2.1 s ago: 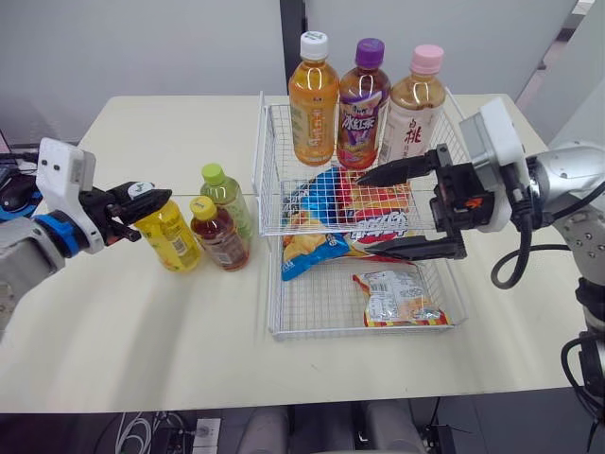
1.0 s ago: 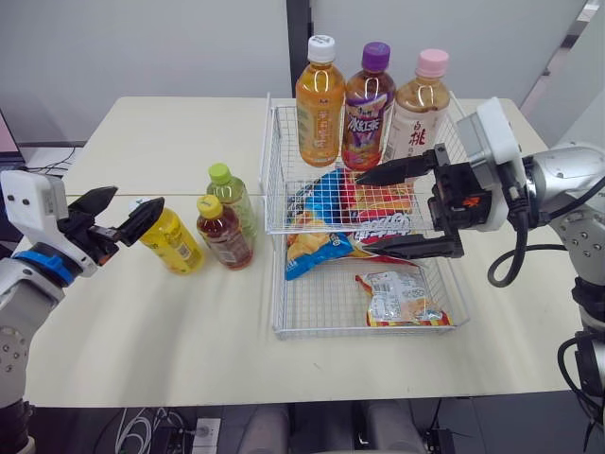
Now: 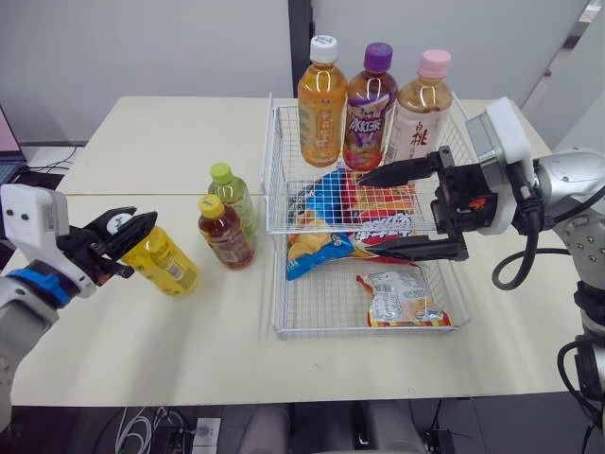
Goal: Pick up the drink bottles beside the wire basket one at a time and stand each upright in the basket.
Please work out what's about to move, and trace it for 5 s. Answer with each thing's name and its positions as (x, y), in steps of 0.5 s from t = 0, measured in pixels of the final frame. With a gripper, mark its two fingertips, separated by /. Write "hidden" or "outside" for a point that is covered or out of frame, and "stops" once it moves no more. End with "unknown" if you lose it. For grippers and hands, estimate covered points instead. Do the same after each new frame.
yellow drink bottle with white cap: (157, 257) (186, 269) (215, 280) (215, 280) (215, 280) (219, 275) (183, 192) (169, 103) (277, 91) (332, 107) (366, 126)
left gripper: (136, 208)/(157, 213) (168, 216)/(195, 223) (199, 224)/(233, 234) (198, 231)/(230, 241) (197, 237)/(227, 247) (200, 232)/(225, 243) (160, 130)/(181, 143) (137, 21)/(157, 24) (270, 0)/(292, 8) (340, 2)/(364, 19) (385, 5)/(412, 30)
right gripper: (358, 183)/(365, 249) (361, 182)/(368, 248) (364, 182)/(371, 248) (364, 191)/(377, 261) (364, 201)/(384, 274) (365, 201)/(386, 275) (366, 194)/(387, 266) (372, 190)/(390, 262) (396, 164)/(404, 232) (428, 150)/(427, 215) (461, 140)/(452, 203)

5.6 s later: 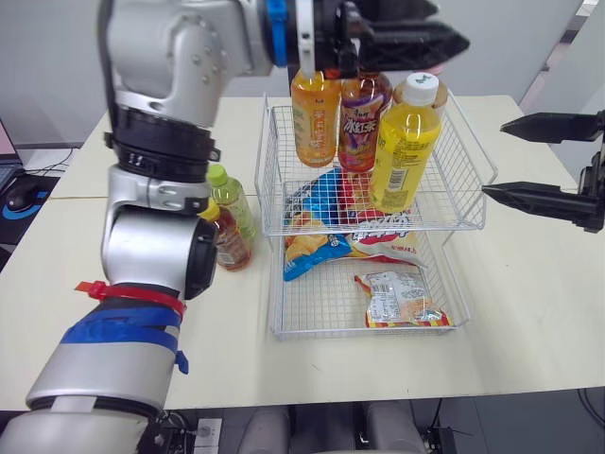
brown tea bottle with yellow cap: (223, 235) (223, 235) (223, 235) (223, 235) (223, 235) (223, 235) (223, 235) (223, 235) (218, 226) (190, 162) (204, 55)
left gripper: (439, 8)/(470, 43) (229, 1)/(274, 26) (81, 115)/(132, 129) (84, 157)/(135, 170) (122, 174)/(170, 187) (160, 191)/(206, 204) (185, 195)/(224, 205) (206, 196)/(238, 201) (204, 184)/(228, 190) (162, 111)/(187, 123) (152, 1)/(179, 5)
right gripper: (500, 128)/(481, 188) (489, 127)/(470, 192) (490, 124)/(472, 192) (468, 136)/(458, 205) (440, 150)/(438, 220) (411, 165)/(419, 236) (405, 168)/(414, 241) (404, 168)/(413, 242) (412, 165)/(419, 236) (446, 150)/(447, 218) (449, 150)/(449, 217)

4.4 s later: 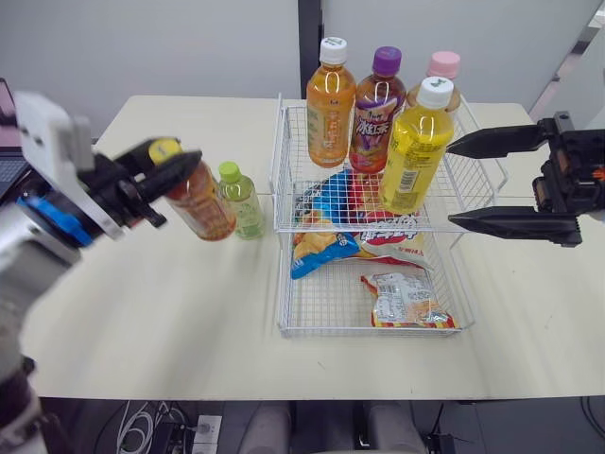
brown tea bottle with yellow cap: (196, 193) (169, 41) (316, 105) (346, 133) (354, 141) stops
left gripper: (178, 139)/(202, 153) (99, 0)/(128, 0) (321, 15)/(343, 34) (362, 65)/(378, 87) (361, 64)/(379, 91) (341, 47)/(356, 83) (210, 34)/(234, 71) (49, 101)/(92, 117) (47, 184)/(101, 200) (100, 210)/(152, 220) (139, 192)/(189, 201)
right gripper: (445, 149)/(447, 218) (448, 150)/(448, 218) (458, 147)/(455, 213) (480, 135)/(472, 196) (482, 132)/(472, 194) (485, 128)/(476, 191) (494, 123)/(483, 187) (446, 141)/(447, 215) (407, 154)/(408, 226) (396, 151)/(393, 221) (391, 155)/(389, 226)

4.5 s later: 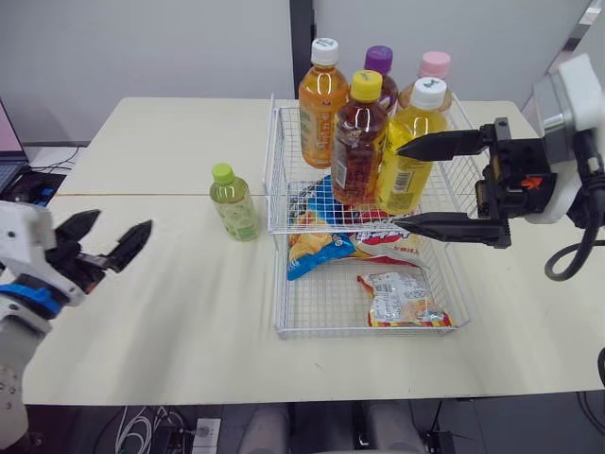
green tea bottle with green cap: (231, 204) (231, 204) (231, 204) (223, 191) (205, 158) (186, 126) (215, 125) (256, 132) (296, 139) (304, 140) (304, 140)
left gripper: (100, 210)/(152, 220) (139, 192)/(189, 201) (179, 174)/(225, 181) (195, 145)/(237, 152) (178, 102)/(212, 110) (161, 59)/(187, 68) (201, 56)/(224, 68) (254, 63)/(275, 79) (308, 70)/(326, 90) (261, 45)/(285, 71) (189, 12)/(220, 45)
right gripper: (396, 151)/(393, 221) (391, 155)/(389, 226) (386, 159)/(384, 231) (387, 162)/(386, 235) (399, 165)/(399, 237) (410, 168)/(412, 240) (433, 156)/(430, 226) (459, 142)/(451, 208) (485, 127)/(471, 191) (499, 114)/(482, 179) (510, 102)/(490, 168)

